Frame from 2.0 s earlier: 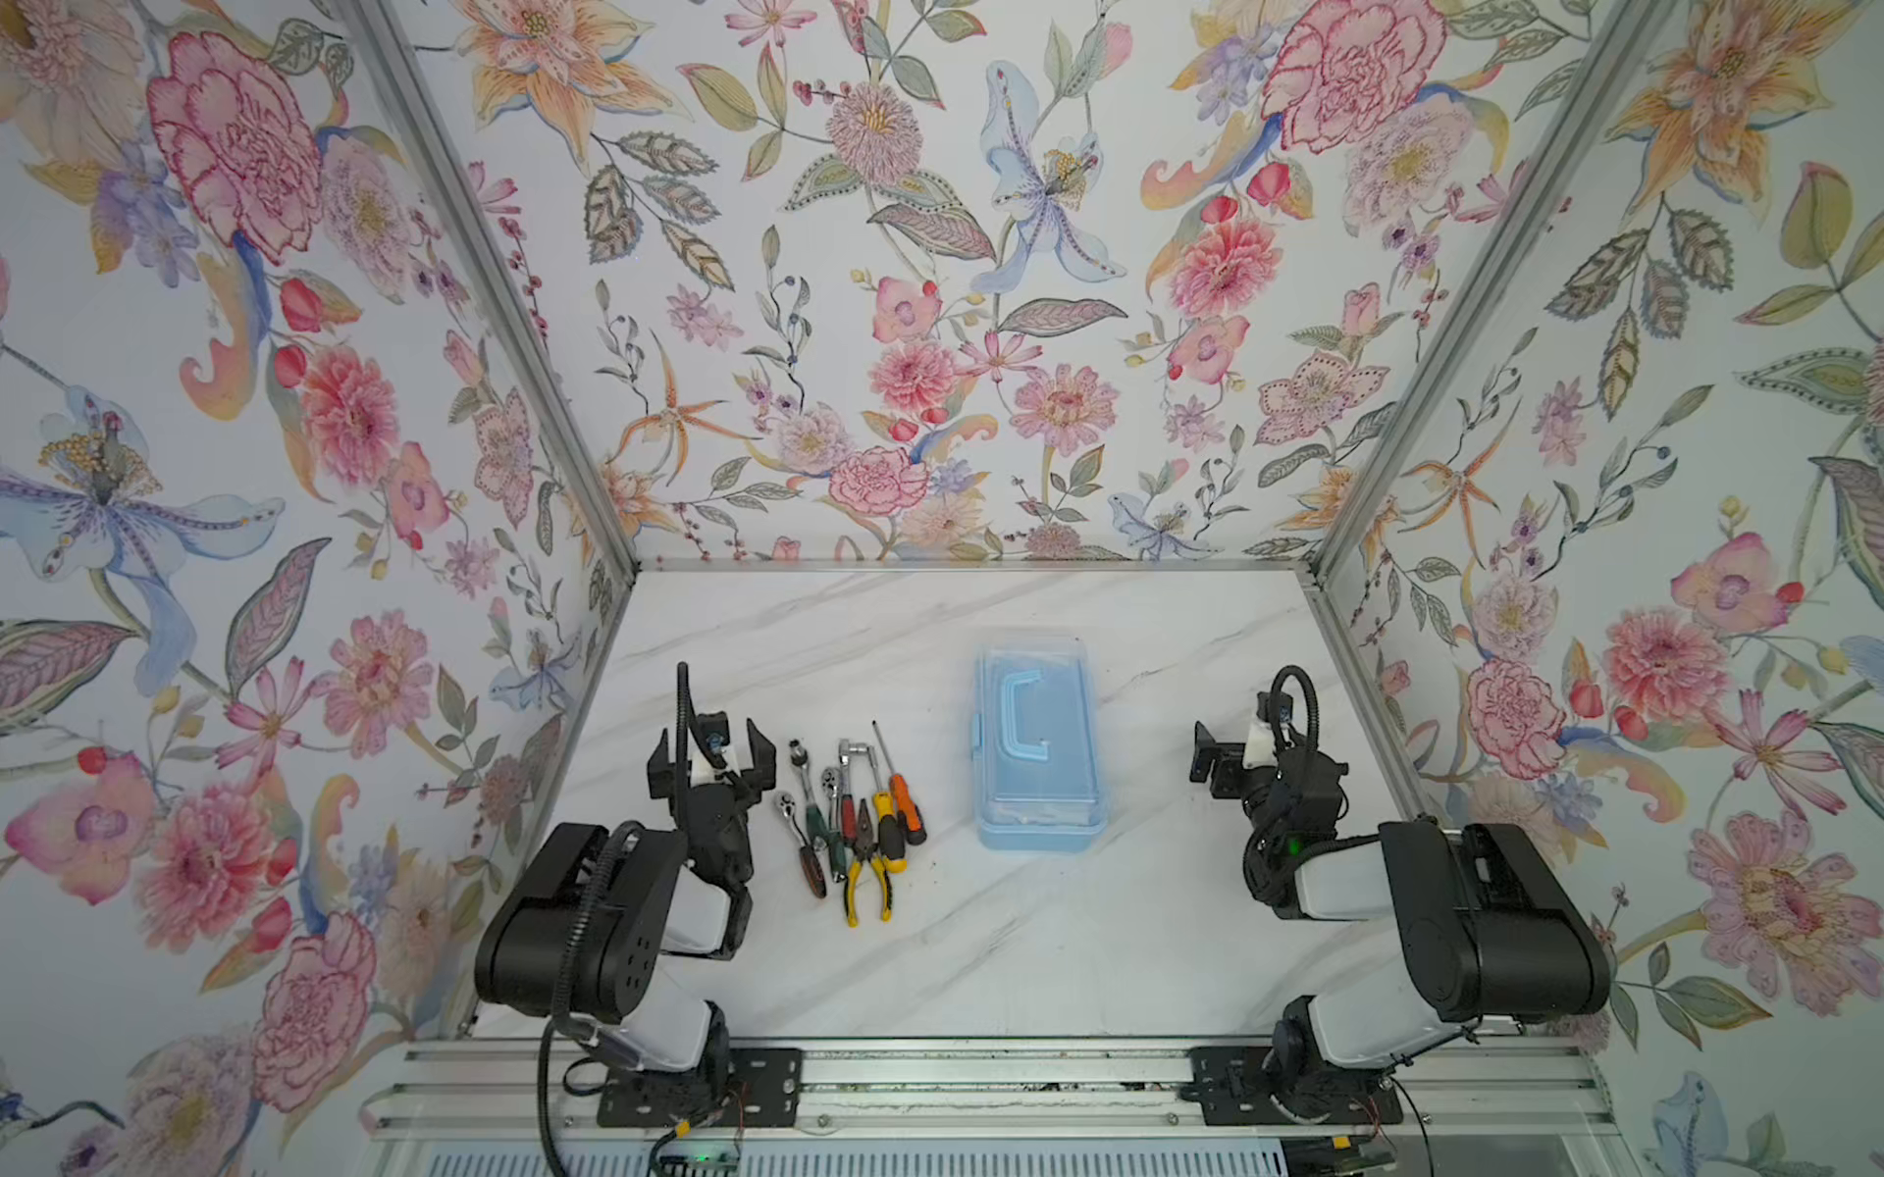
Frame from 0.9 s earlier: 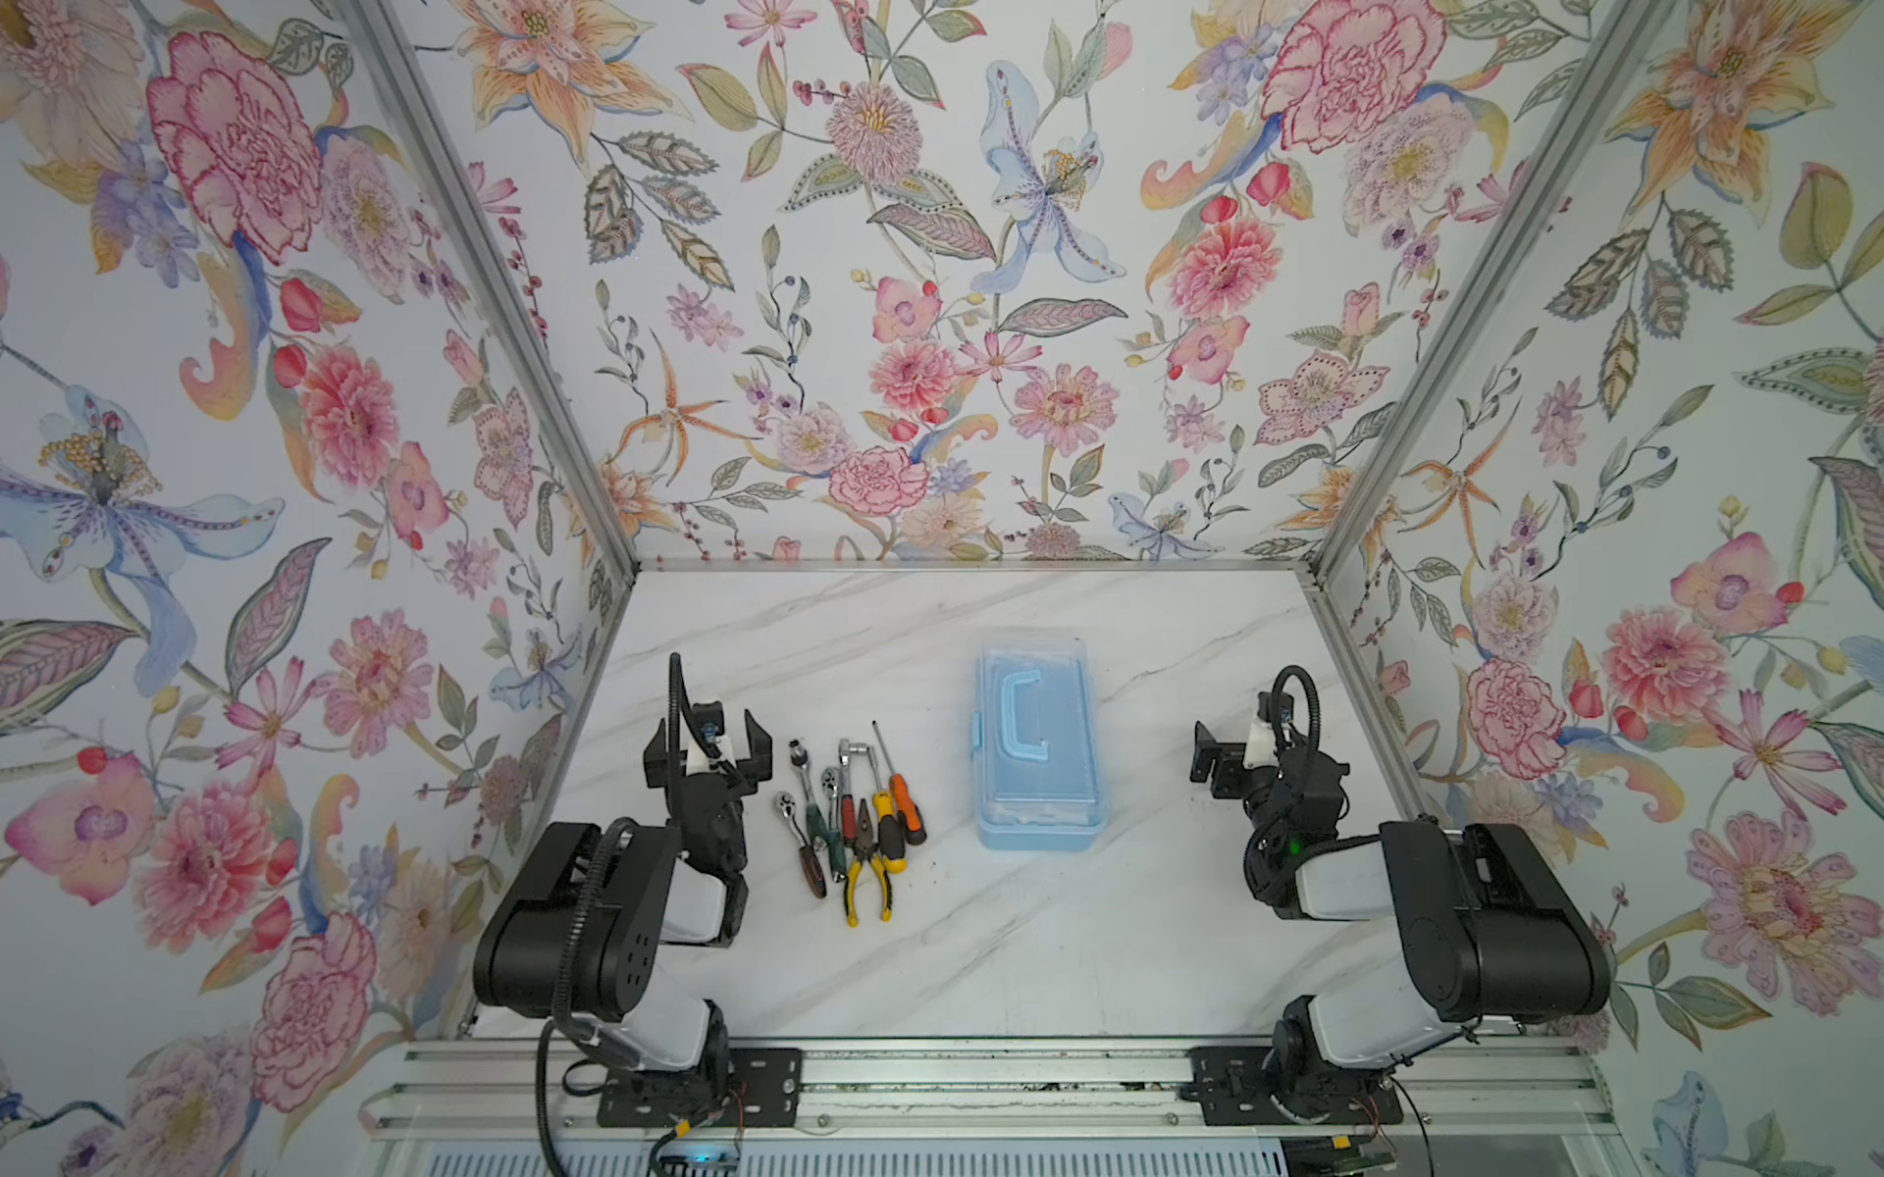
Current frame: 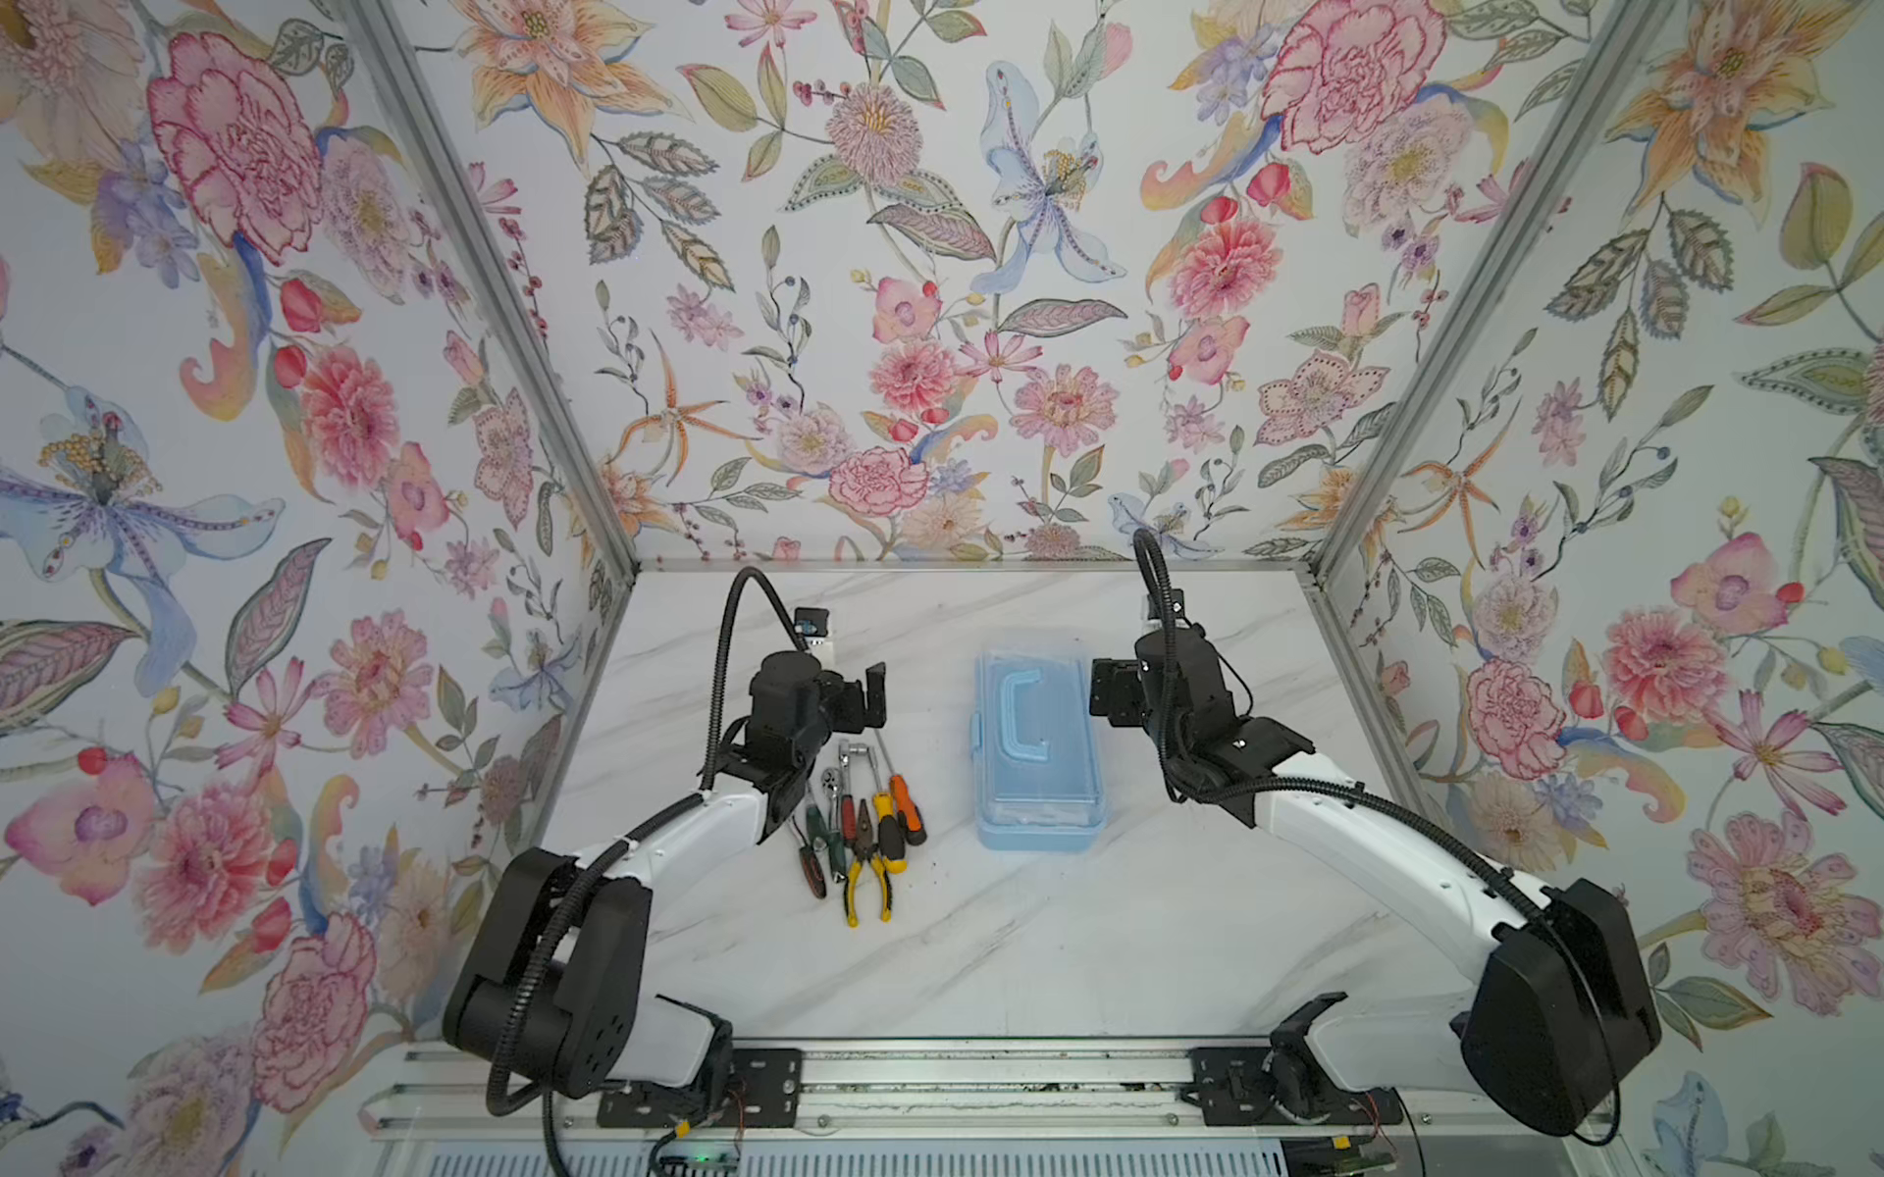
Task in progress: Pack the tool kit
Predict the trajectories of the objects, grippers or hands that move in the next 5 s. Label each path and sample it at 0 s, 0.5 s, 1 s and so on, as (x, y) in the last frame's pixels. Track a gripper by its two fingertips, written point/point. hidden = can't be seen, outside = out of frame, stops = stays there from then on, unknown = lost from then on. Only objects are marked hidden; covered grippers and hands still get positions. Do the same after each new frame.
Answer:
robot's left gripper: (811, 662)/(880, 667) (901, 714)/(957, 720) (921, 732)/(975, 738) (931, 732)/(984, 739) (940, 726)/(992, 733) (935, 733)/(988, 742) (954, 717)/(1001, 722) (968, 729)/(1000, 723) (980, 736)/(1002, 725) (993, 730)/(1009, 717) (976, 743)/(988, 721)
robot's right gripper: (1102, 663)/(1175, 662) (1015, 710)/(1046, 711) (991, 723)/(1020, 726) (990, 696)/(1015, 706) (992, 693)/(1013, 703) (1004, 707)/(1010, 710) (1035, 693)/(1038, 698) (1048, 692)/(1050, 697) (1047, 692)/(1049, 697) (1039, 693)/(1041, 697) (1019, 702)/(1024, 706)

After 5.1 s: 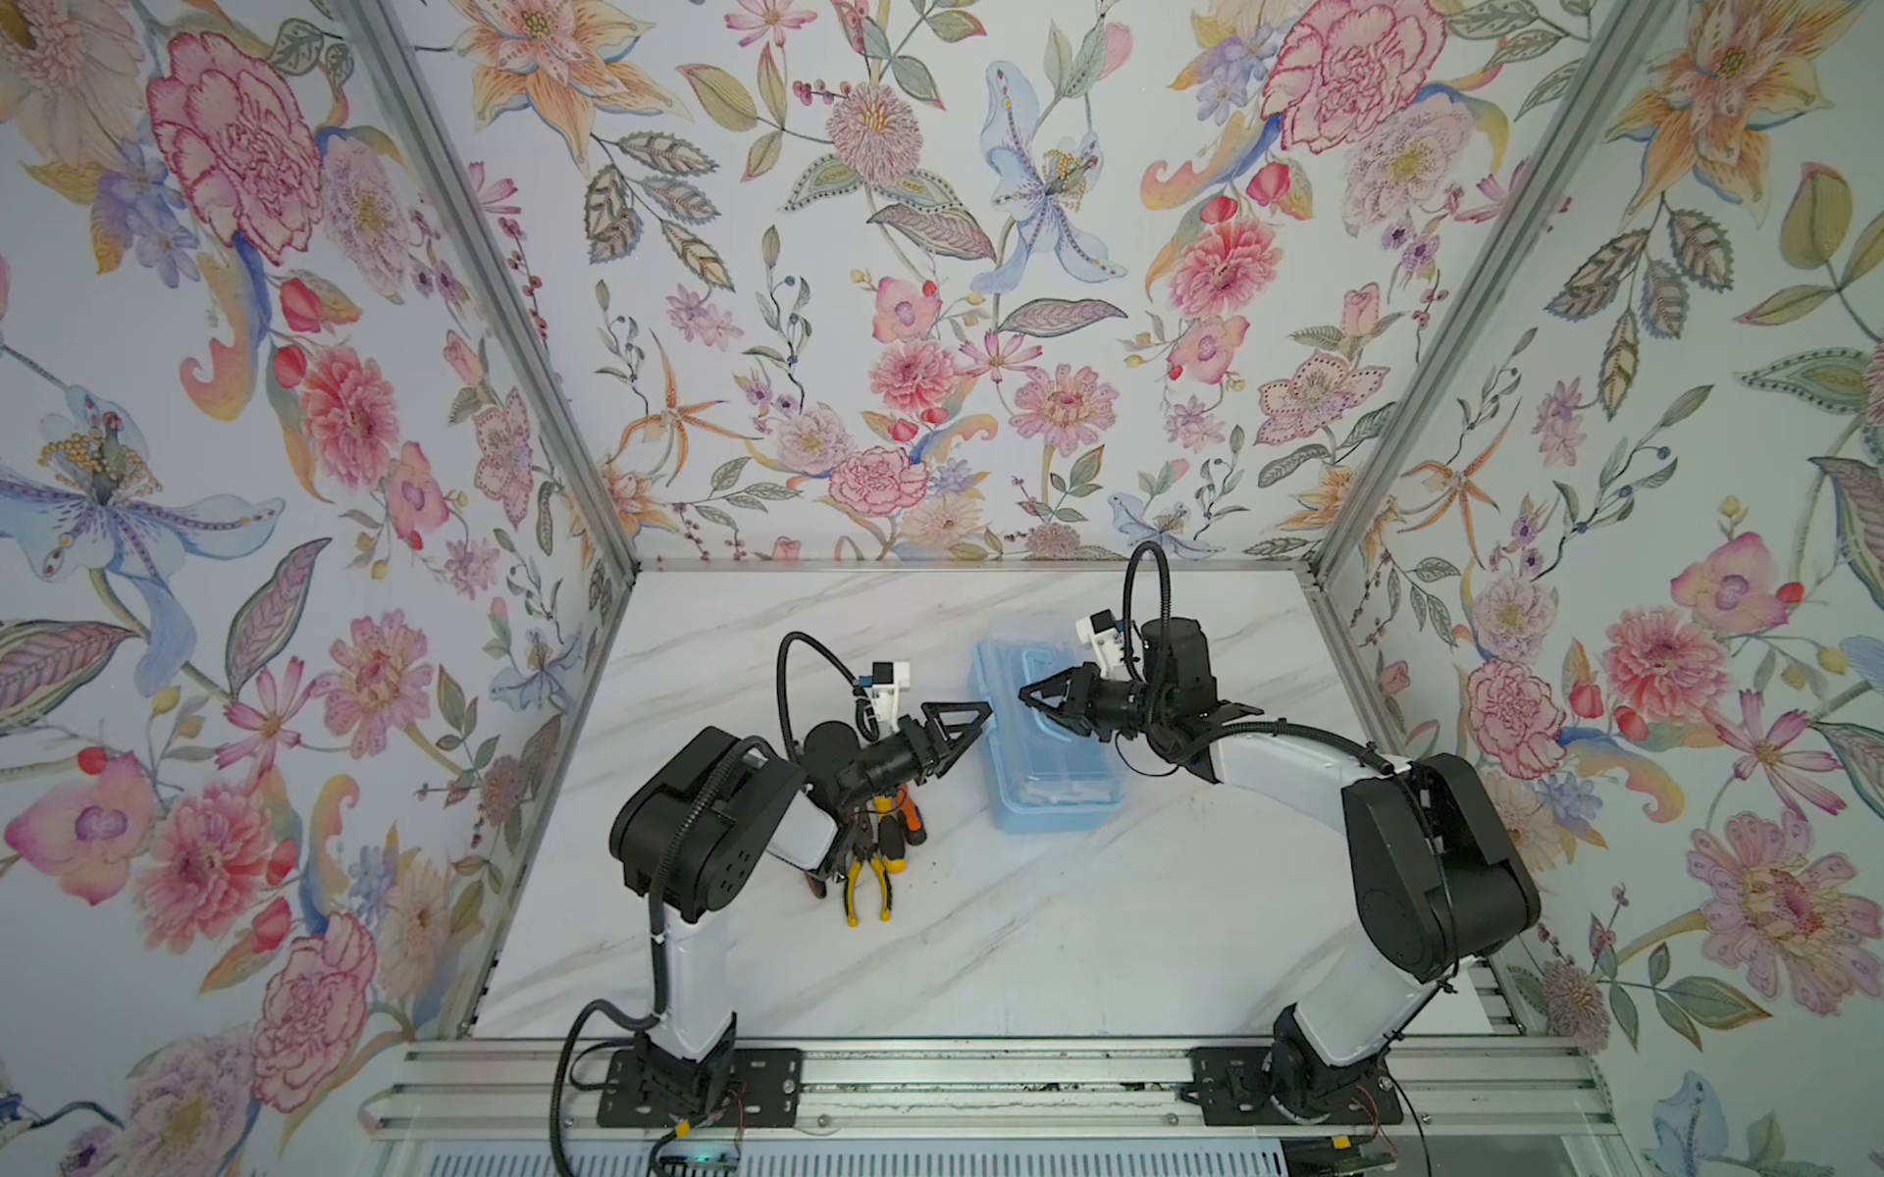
blue toolbox with clear lid: (1045, 733) (1045, 722) (1041, 721) (1031, 713) (1019, 702) (1011, 697) (1023, 709) (1041, 725) (1045, 733) (1024, 738) (1022, 735)
robot's left gripper: (978, 727)/(988, 708) (977, 738)/(987, 718) (984, 717)/(993, 698) (977, 702)/(983, 679) (970, 692)/(974, 666) (971, 675)/(971, 646) (948, 693)/(953, 669) (916, 693)/(941, 676) (923, 690)/(955, 676) (970, 686)/(1001, 677) (996, 676)/(1026, 665)

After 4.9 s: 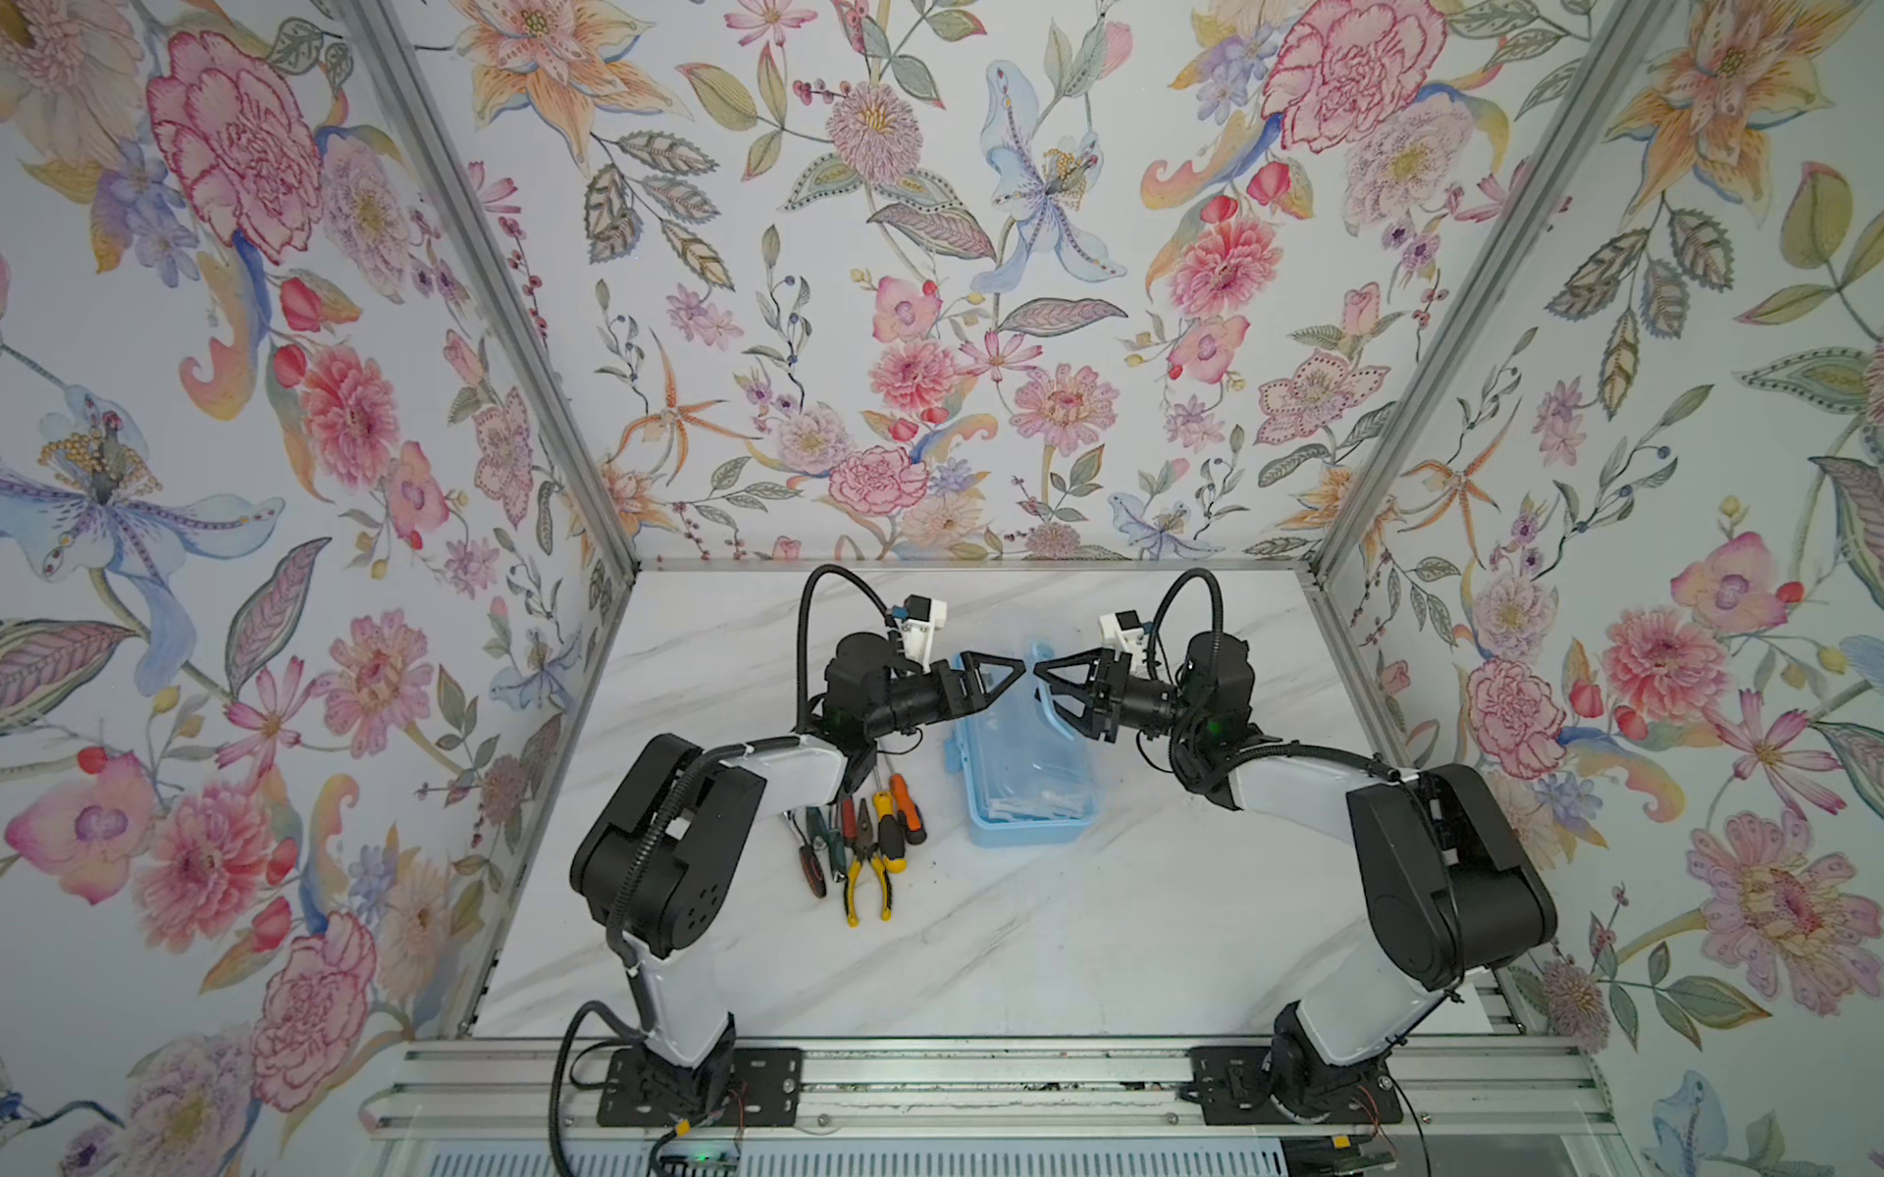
blue toolbox with clear lid: (1022, 736) (1022, 734) (1022, 733) (1028, 733) (1034, 733) (1042, 733) (1058, 736) (1063, 736) (1060, 736) (1047, 740) (1045, 747)
robot's left gripper: (994, 678)/(1023, 667) (1001, 670)/(1032, 661) (1015, 662)/(1049, 656) (1084, 640)/(1122, 640) (1088, 642)/(1128, 642) (1110, 629)/(1152, 629) (1099, 656)/(1142, 656) (1090, 655)/(1128, 657) (1085, 655)/(1122, 655) (1063, 628)/(1101, 631) (1003, 639)/(1054, 642)
robot's right gripper: (1035, 670)/(1036, 693) (1055, 681)/(1076, 702) (1130, 667)/(1157, 692) (1181, 700)/(1210, 732) (1199, 710)/(1230, 745) (1198, 711)/(1229, 746) (1201, 714)/(1235, 749) (1219, 722)/(1255, 759) (1231, 716)/(1273, 753) (1216, 695)/(1266, 730) (1162, 708)/(1213, 729)

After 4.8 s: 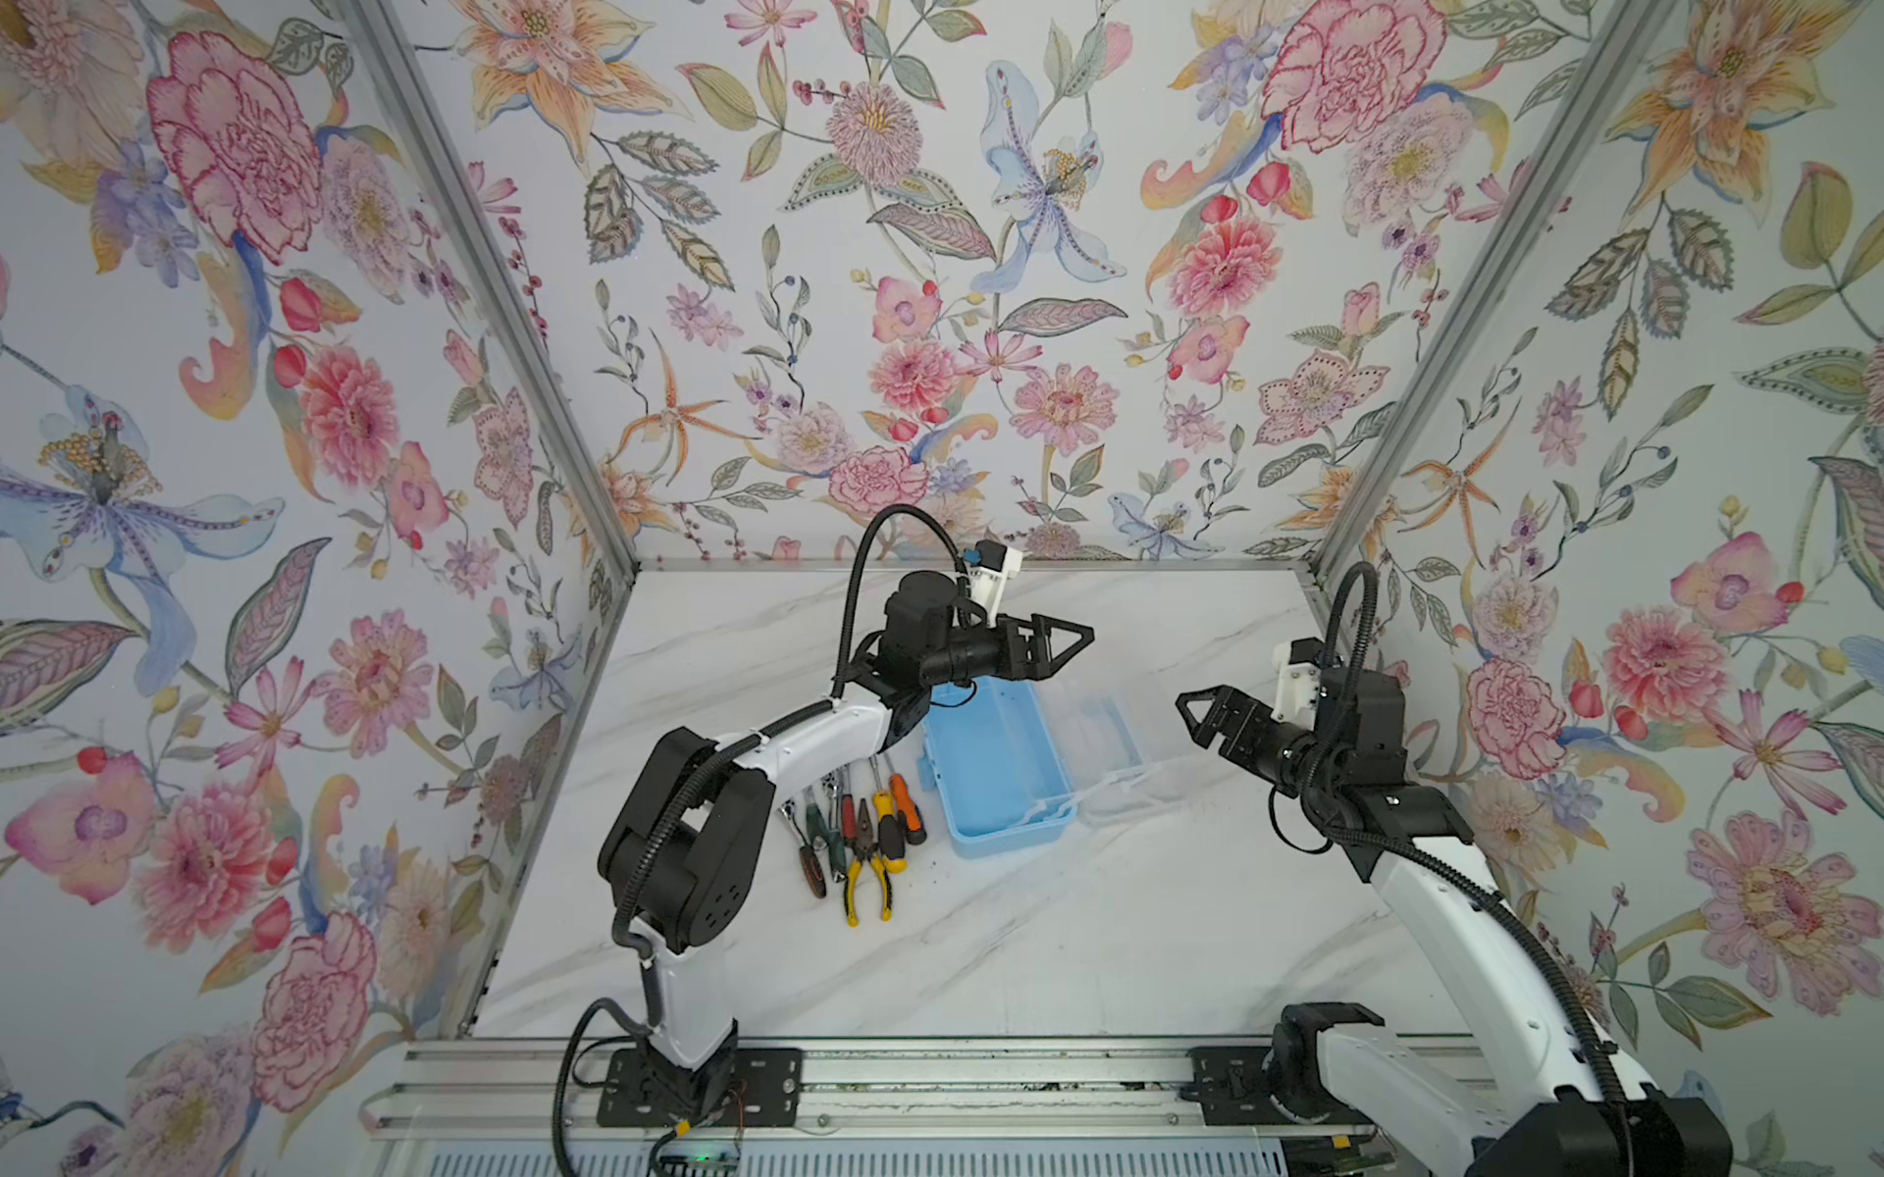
ratchet with red and black handle: (801, 844) (801, 844) (801, 844) (801, 844) (801, 844) (801, 844) (805, 834) (811, 815) (889, 761) (970, 742) (987, 745)
robot's left gripper: (1047, 628)/(1088, 631) (877, 682)/(936, 678) (792, 813)/(832, 799) (766, 822)/(797, 806) (784, 815)/(807, 803) (789, 810)/(804, 802) (798, 795)/(803, 793) (799, 794)/(807, 791) (890, 708)/(898, 706) (968, 700)/(975, 697) (989, 704)/(996, 701)
robot's right gripper: (1181, 700)/(1232, 727) (1126, 721)/(1179, 733) (1104, 725)/(1158, 734) (1103, 722)/(1156, 730) (1103, 722)/(1156, 730) (1100, 718)/(1152, 726) (1099, 716)/(1151, 725) (1107, 710)/(1159, 721) (1109, 705)/(1159, 718) (1126, 702)/(1176, 717) (1134, 702)/(1184, 718)

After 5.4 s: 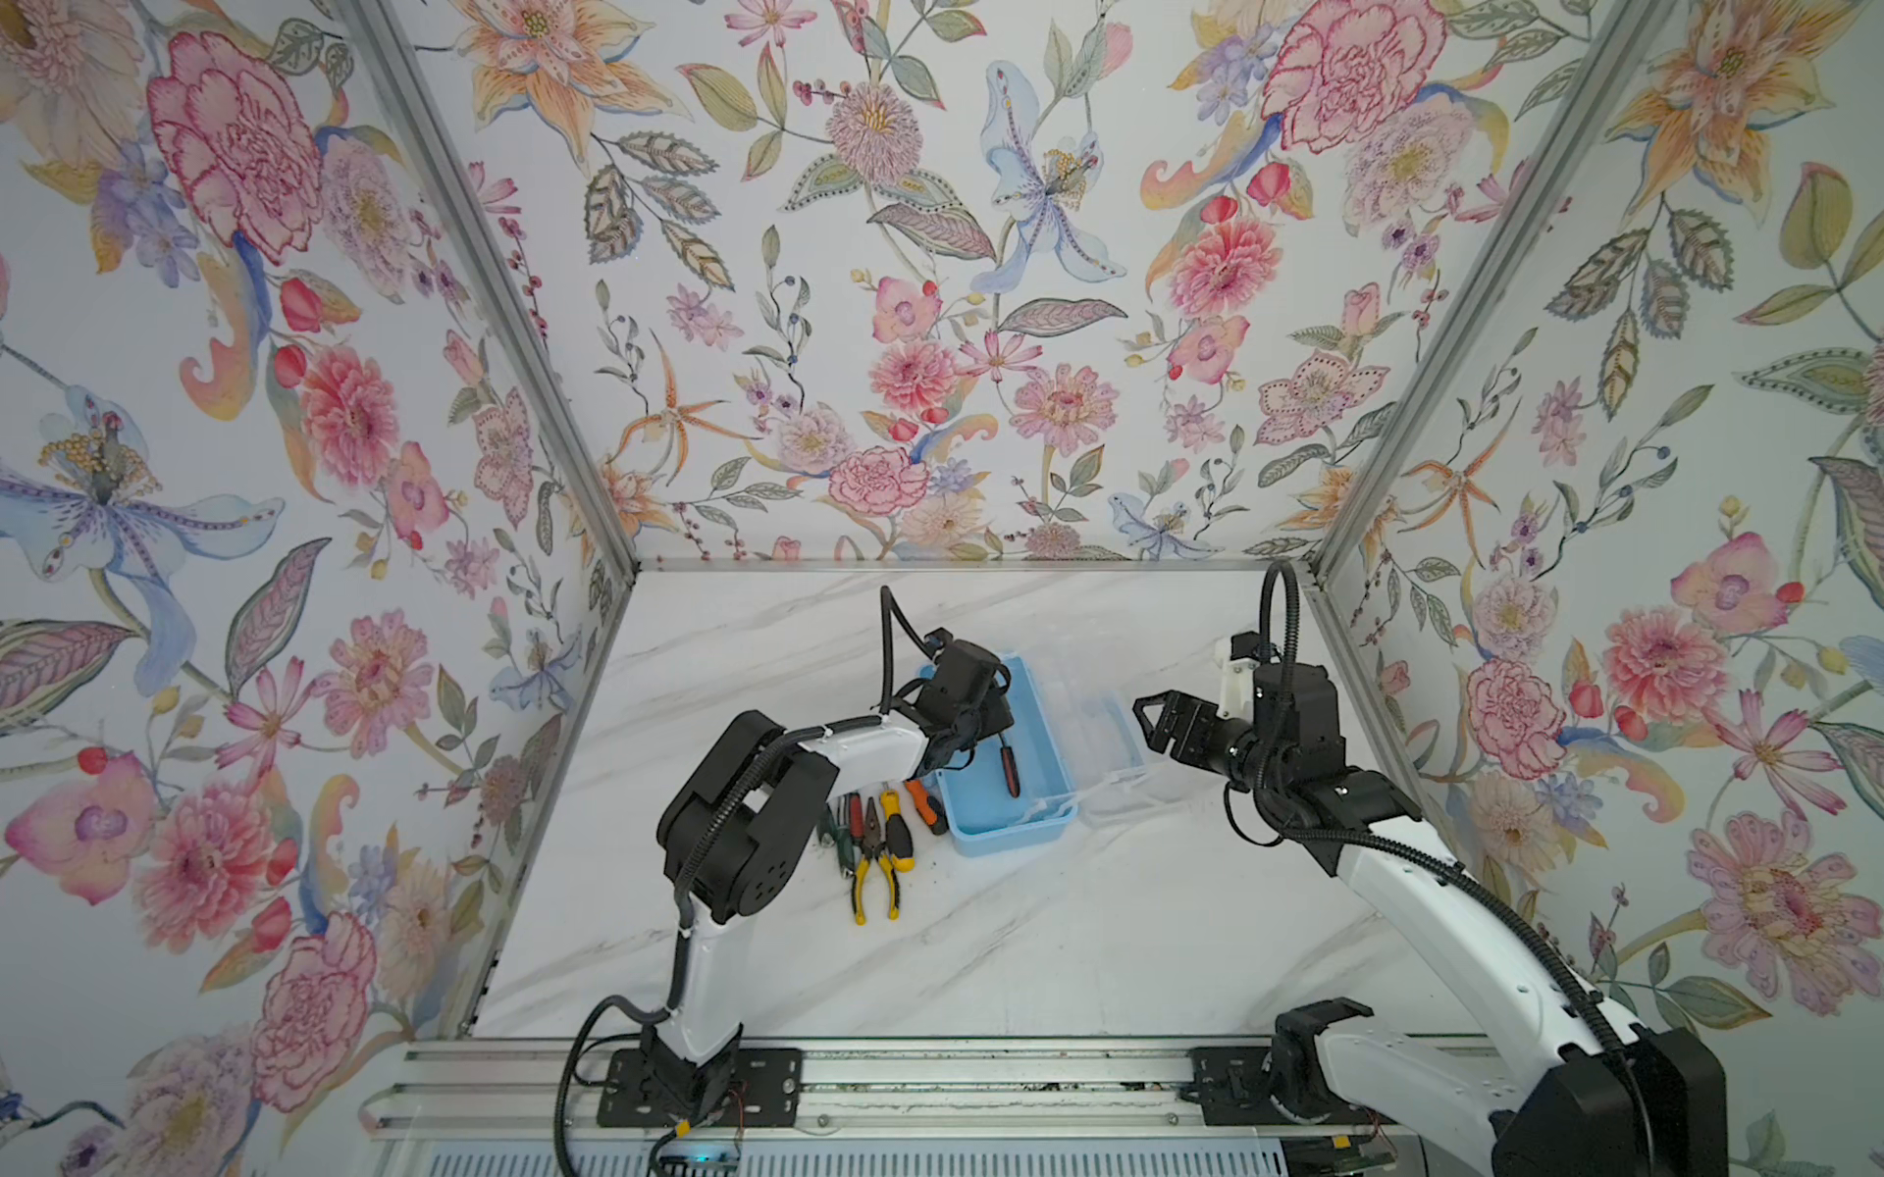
short ratchet with dark handle: (815, 792) (815, 792) (815, 792) (815, 792) (815, 792) (815, 791) (815, 789) (815, 783) (854, 739) (969, 721) (984, 729)
robot's left gripper: (989, 708)/(1000, 703) (983, 705)/(1004, 698) (924, 674)/(966, 666) (799, 746)/(836, 735) (790, 786)/(817, 777) (802, 775)/(825, 768) (800, 769)/(814, 766) (804, 762)/(811, 761) (853, 705)/(860, 703) (971, 689)/(978, 687) (989, 713)/(995, 710)
robot's right gripper: (1137, 704)/(1187, 720) (1139, 705)/(1189, 720) (1118, 713)/(1169, 725) (1063, 726)/(1115, 729) (1039, 729)/(1091, 730) (1039, 730)/(1090, 731) (1037, 726)/(1088, 728) (1039, 721)/(1089, 723) (1042, 718)/(1091, 721) (1057, 711)/(1106, 716) (1076, 720)/(1125, 728)

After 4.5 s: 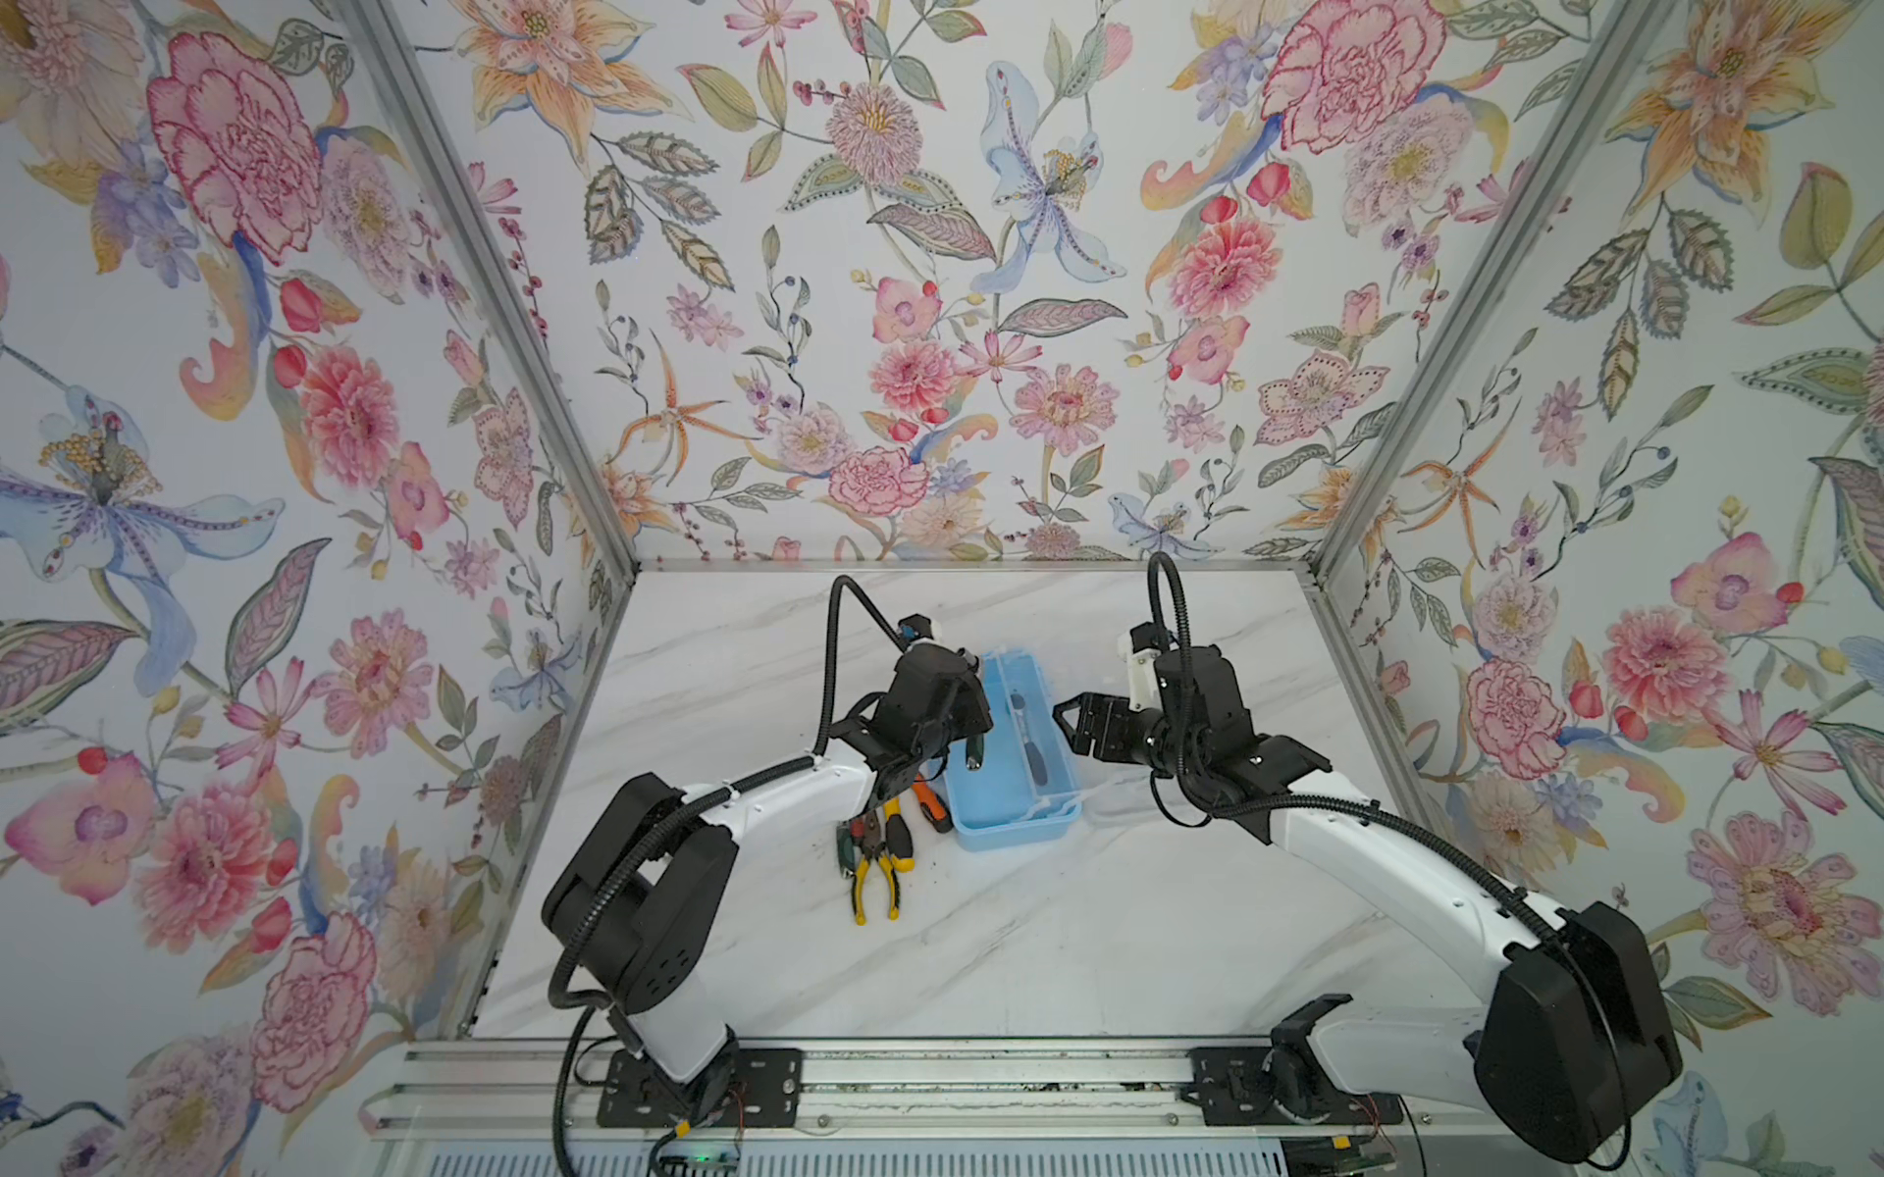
short ratchet with dark handle: (969, 721) (984, 729) (996, 736) (1001, 737) stops
robot's left gripper: (971, 689)/(978, 687) (989, 713)/(995, 710) (995, 718)/(1001, 715) (997, 719)/(1008, 715) (990, 705)/(1009, 699) (904, 699)/(935, 692) (834, 779)/(852, 774) (841, 797)/(855, 794) (833, 802)/(847, 799) (835, 806)/(845, 804) (827, 807)/(834, 806)
robot's right gripper: (1057, 711)/(1106, 716) (1076, 720)/(1125, 728) (1096, 721)/(1146, 731) (1099, 720)/(1148, 730) (1095, 713)/(1145, 723) (1069, 720)/(1121, 724) (1034, 739)/(1086, 740) stops

